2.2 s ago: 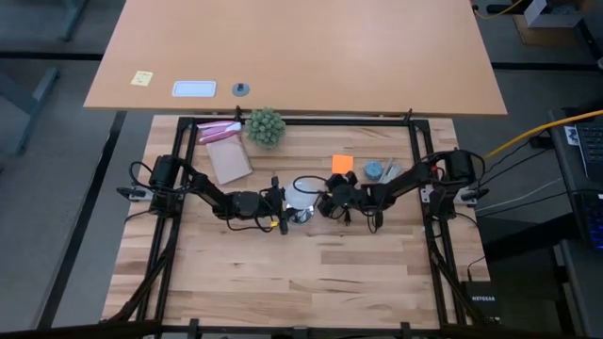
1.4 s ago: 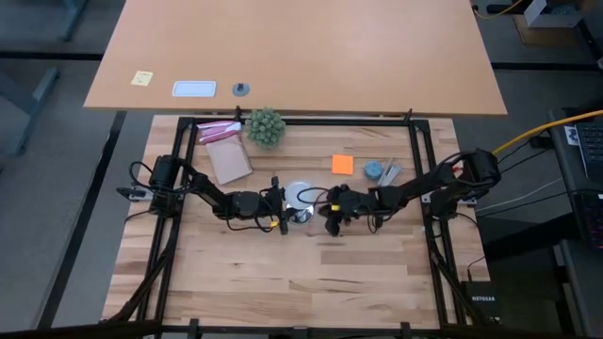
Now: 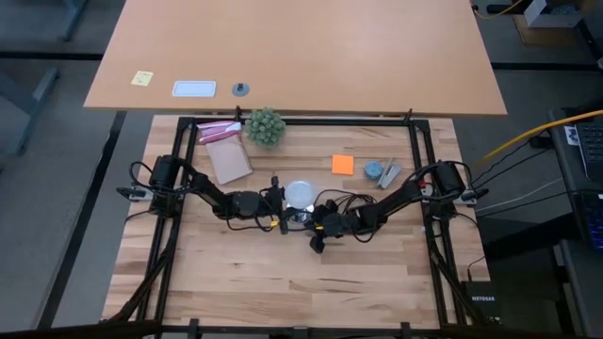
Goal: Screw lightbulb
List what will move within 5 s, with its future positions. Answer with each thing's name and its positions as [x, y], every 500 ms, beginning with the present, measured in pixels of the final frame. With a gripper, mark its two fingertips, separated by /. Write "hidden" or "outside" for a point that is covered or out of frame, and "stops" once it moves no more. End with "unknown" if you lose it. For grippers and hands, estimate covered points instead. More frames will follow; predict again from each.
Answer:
robot's right gripper: [305, 222]/[305, 221] [308, 220]/[308, 220] [323, 202]/[323, 202] [321, 204]/[321, 204] [316, 221]/[316, 221] [313, 224]/[313, 224] [311, 225]/[311, 225] [312, 232]/[312, 231] [313, 228]/[313, 227] [310, 223]/[310, 223] [310, 214]/[310, 214]

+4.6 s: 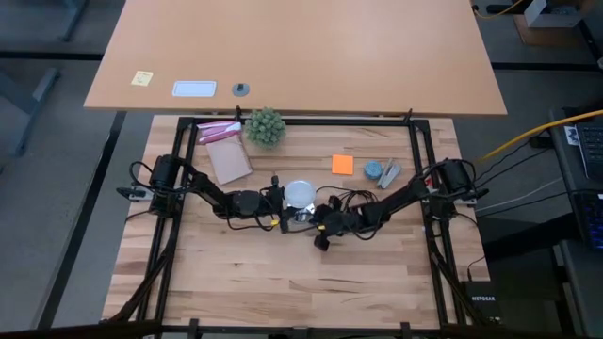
black power cord: [347, 202] [344, 196] [341, 189] [339, 185] [339, 185] [338, 184] [328, 178] stops
robot's right gripper: [309, 220]/[309, 220] [310, 213]/[310, 213] [314, 199]/[315, 199] [316, 208]/[316, 208] [308, 230]/[308, 229] [309, 218]/[309, 218] [313, 202]/[313, 202] [317, 198]/[317, 198] [313, 219]/[313, 219] [307, 229]/[307, 228] [307, 217]/[307, 217]

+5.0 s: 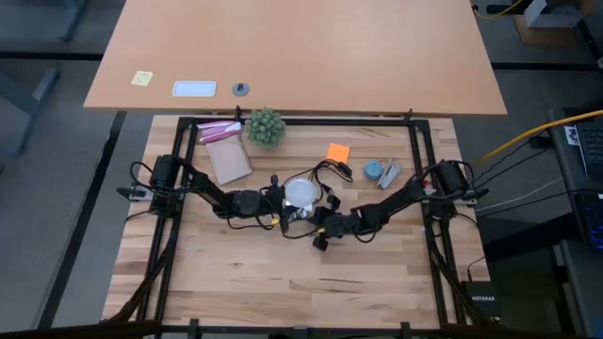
black power cord: [326, 176] [290, 169] [275, 167] [275, 167] [275, 167] [275, 167] [275, 167] [275, 167] [273, 169] [264, 181] [256, 192]
robot's right gripper: [307, 217]/[307, 217] [313, 202]/[313, 202] [315, 203]/[315, 203] [310, 221]/[311, 221] [310, 223]/[310, 223] [302, 231]/[302, 230] [299, 223]/[299, 223] [302, 219]/[302, 219] [307, 214]/[307, 214] [313, 206]/[313, 206] [313, 211]/[313, 210]

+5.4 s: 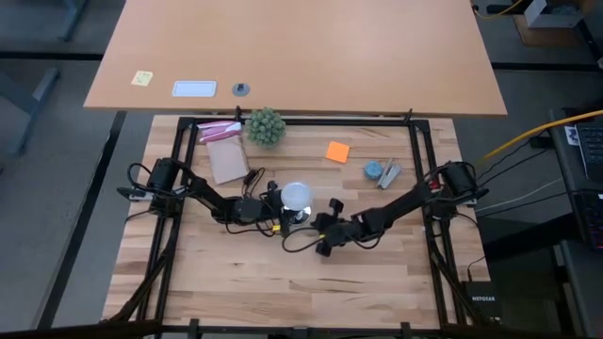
black power cord: [256, 192] [256, 192] [250, 202] [250, 202] [249, 204] [249, 205] stops
robot's right gripper: [311, 224]/[311, 223] [309, 214]/[309, 214] [311, 201]/[311, 200] [311, 205]/[312, 204] [302, 227]/[302, 227] [306, 217]/[306, 216] [308, 207]/[308, 207] [312, 201]/[312, 201] [313, 207]/[313, 207] [310, 215]/[310, 214] [306, 221]/[306, 221]

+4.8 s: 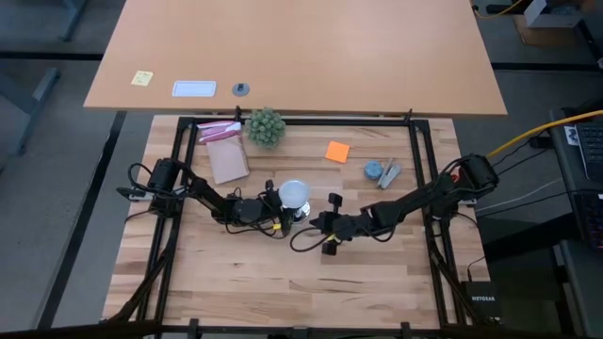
robot's right gripper: [310, 221]/[310, 221] [303, 219]/[304, 218] [310, 205]/[310, 205] [296, 189]/[296, 189] [295, 194]/[295, 194] stops

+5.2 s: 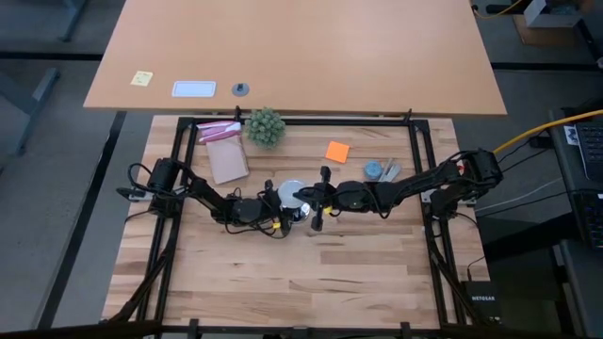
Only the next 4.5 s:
robot's left gripper: [300, 197]/[303, 205] [299, 197]/[303, 205] [299, 196]/[304, 209] [299, 199]/[304, 210] [299, 198]/[304, 210] [294, 197]/[300, 208] [280, 203]/[286, 213] [293, 198]/[297, 209] [293, 199]/[297, 210] [296, 194]/[300, 204]

